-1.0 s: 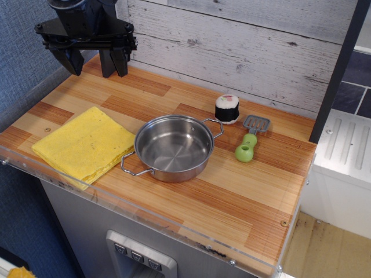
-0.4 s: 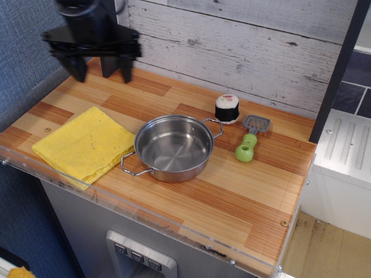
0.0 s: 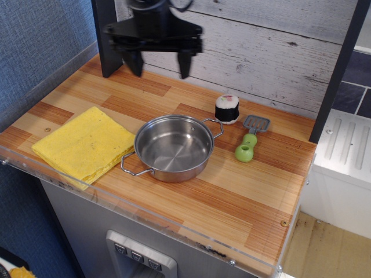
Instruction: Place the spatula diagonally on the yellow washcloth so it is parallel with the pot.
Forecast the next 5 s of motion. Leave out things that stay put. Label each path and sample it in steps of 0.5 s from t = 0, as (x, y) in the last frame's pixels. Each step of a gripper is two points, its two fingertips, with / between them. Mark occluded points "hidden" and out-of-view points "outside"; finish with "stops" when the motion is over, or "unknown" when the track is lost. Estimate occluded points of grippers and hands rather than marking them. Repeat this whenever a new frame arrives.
green-handled spatula: (252, 138) (252, 138) (252, 138) (252, 138) (255, 139) (259, 140) (261, 125) (237, 93) (137, 71) (90, 99) (77, 127)
black robot gripper: (139, 76)/(184, 78) (197, 97)/(242, 102) (223, 120)/(268, 127) (231, 138)/(275, 148) (238, 150)/(269, 158) (243, 155)/(267, 160) (245, 139)/(269, 145) (220, 105)/(245, 110) (123, 85)/(148, 89) (77, 114)/(101, 117) (64, 142)/(88, 145)

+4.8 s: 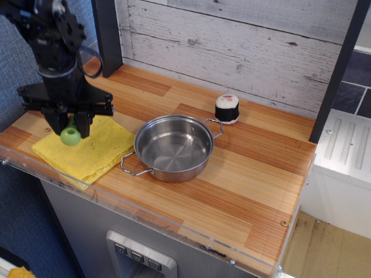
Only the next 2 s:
green-handled spatula: (74, 119) (82, 136) (88, 137) (92, 138) (92, 138)
yellow washcloth: (85, 147) (86, 146) (90, 146) (93, 146) (93, 146)
black robot gripper: (60, 135)/(85, 138) (67, 149)/(92, 152) (65, 143)/(100, 148) (63, 129)/(106, 137) (61, 79)/(107, 92)

